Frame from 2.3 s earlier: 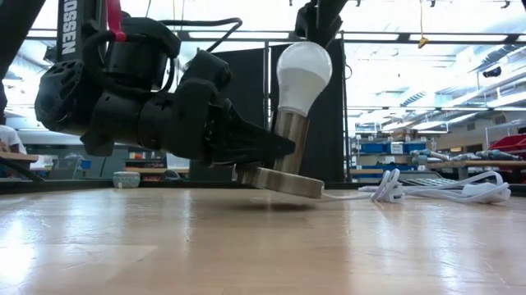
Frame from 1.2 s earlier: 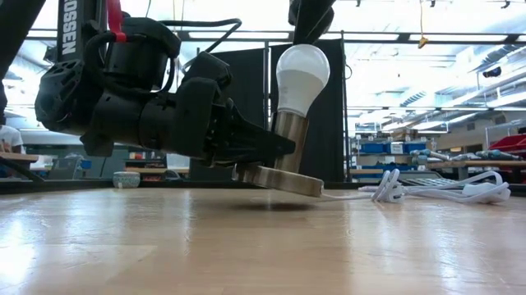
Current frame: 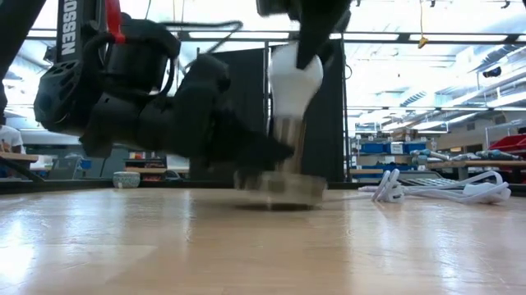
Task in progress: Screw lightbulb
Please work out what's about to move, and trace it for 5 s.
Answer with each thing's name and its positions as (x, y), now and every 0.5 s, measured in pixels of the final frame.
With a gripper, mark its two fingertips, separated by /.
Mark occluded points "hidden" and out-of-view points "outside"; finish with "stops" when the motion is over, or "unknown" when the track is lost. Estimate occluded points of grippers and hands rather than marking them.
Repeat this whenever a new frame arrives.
white light bulb: (294, 79) (291, 74) (293, 77) (293, 79) (293, 79) (295, 80) (295, 82) (295, 85) (295, 89) stops
robot's right gripper: (303, 68)/(298, 95) (297, 67)/(293, 97) (288, 93)/(282, 115) (285, 102)/(280, 118) (287, 106)/(281, 118) (283, 107)/(286, 120) (275, 110)/(290, 121) (270, 111)/(298, 124) (267, 115)/(305, 127) (270, 114)/(313, 126) (258, 111)/(308, 129)

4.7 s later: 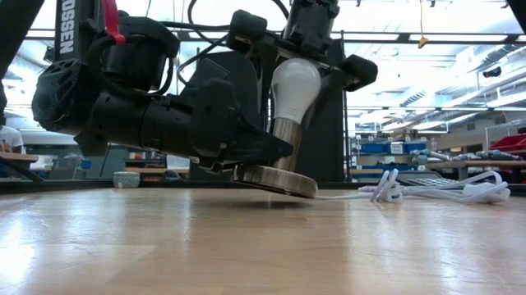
white light bulb: (294, 89) (293, 90) (293, 97) (290, 98) stops
robot's left gripper: (285, 157)/(294, 152) (285, 158)/(294, 152) (284, 163)/(292, 159) (283, 164)/(292, 160) (282, 168)/(291, 165) stops
robot's right gripper: (263, 113)/(309, 127) (260, 112)/(308, 129) (261, 105)/(307, 123) (273, 86)/(316, 106) (274, 67)/(310, 91) (267, 23)/(285, 62) (298, 14)/(291, 40) (302, 22)/(278, 28) (302, 36)/(270, 55) (298, 32)/(265, 54) (301, 66)/(268, 82)

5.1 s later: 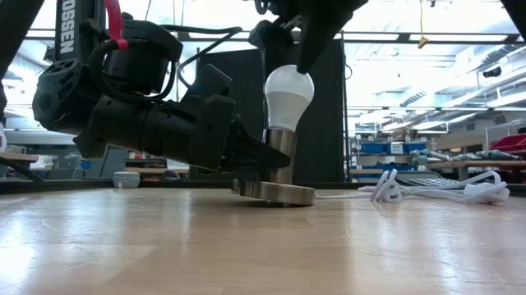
robot's right gripper: (302, 73)/(269, 88) (303, 105)/(269, 115) (302, 121)/(264, 126) (298, 122)/(264, 127) (298, 122)/(264, 127) (296, 123)/(265, 126) (291, 123)/(267, 126) (288, 120)/(264, 124) (291, 126)/(270, 131) (287, 126)/(267, 131) (280, 125)/(269, 132)

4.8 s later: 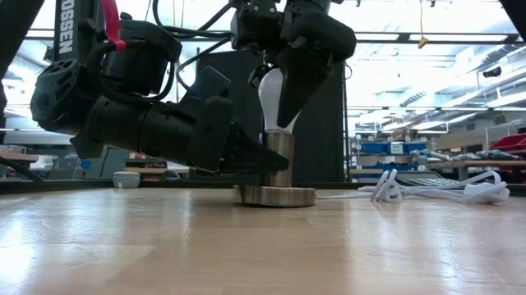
robot's right gripper: (283, 125)/(267, 132) (276, 124)/(271, 134) (270, 121)/(275, 133) (273, 126)/(288, 137) (264, 125)/(293, 138) (259, 125)/(293, 139) (241, 116)/(282, 139) (245, 94)/(283, 124) (247, 65)/(277, 96) (287, 37)/(308, 59) (336, 59)/(347, 67)

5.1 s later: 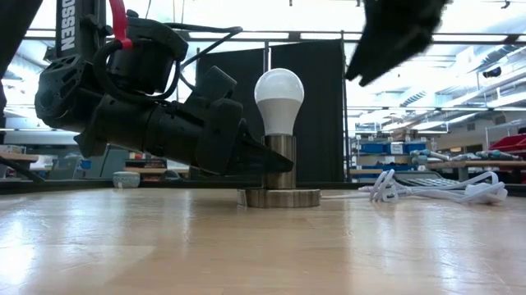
white light bulb: (279, 102) (281, 99) (288, 88) (295, 77) (302, 66) (312, 66) (316, 66) (313, 70) (308, 73) stops
metal lamp base with socket: (279, 175) (283, 174) (292, 164) (302, 155) (311, 146) (320, 145) (324, 145) stops
white bundled power cord: (427, 188) (427, 188) (430, 188) (433, 188) (436, 188) (441, 188) (444, 188) stops
robot's left gripper: (283, 172)/(292, 171) (285, 171)/(295, 168) (289, 170)/(298, 164) (291, 170)/(298, 166) (314, 145)/(321, 138) (324, 142)/(335, 136) (325, 142)/(335, 136) (325, 143)/(335, 136) (322, 147)/(333, 141) (326, 141)/(336, 134) (322, 142)/(333, 135)
robot's right gripper: (349, 78)/(361, 84) (348, 107)/(361, 118) (327, 115)/(335, 127) (322, 100)/(315, 117) (328, 86)/(316, 109) (330, 75)/(317, 97) (330, 78)/(318, 99) (341, 73)/(324, 97) (369, 85)/(347, 106) (338, 78)/(324, 100) (359, 56)/(333, 85)

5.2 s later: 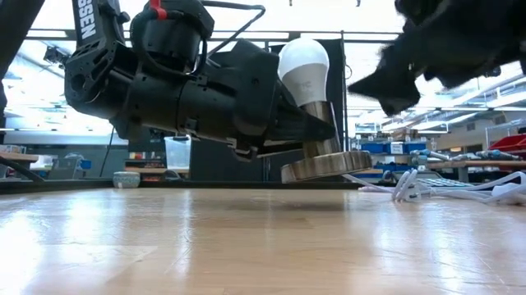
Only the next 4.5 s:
white light bulb: (305, 71) (308, 61) (305, 54) (307, 50) (309, 45) (315, 43) (336, 46) (339, 33) (339, 46) (339, 56)
metal lamp base with socket: (325, 147) (332, 139) (335, 137) (337, 132) (338, 127) (336, 126) (329, 127) (331, 120) (327, 131) (324, 140)
white bundled power cord: (447, 188) (450, 188) (453, 188) (454, 187) (454, 187) stops
robot's left gripper: (322, 142)/(333, 135) (331, 136)/(339, 126) (331, 134)/(340, 123) (333, 132)/(341, 119) (336, 122)/(342, 106) (334, 121)/(342, 107) (330, 124)/(340, 111) (336, 118)/(343, 102) (333, 123)/(341, 108) (331, 138)/(337, 124)
robot's right gripper: (375, 60)/(345, 90) (338, 66)/(322, 93) (361, 37)/(332, 75) (347, 61)/(332, 90) (330, 42)/(313, 76) (337, 31)/(315, 71) outside/(364, 49) (367, 59)/(347, 87) (389, 32)/(358, 70) (372, 69)/(352, 98)

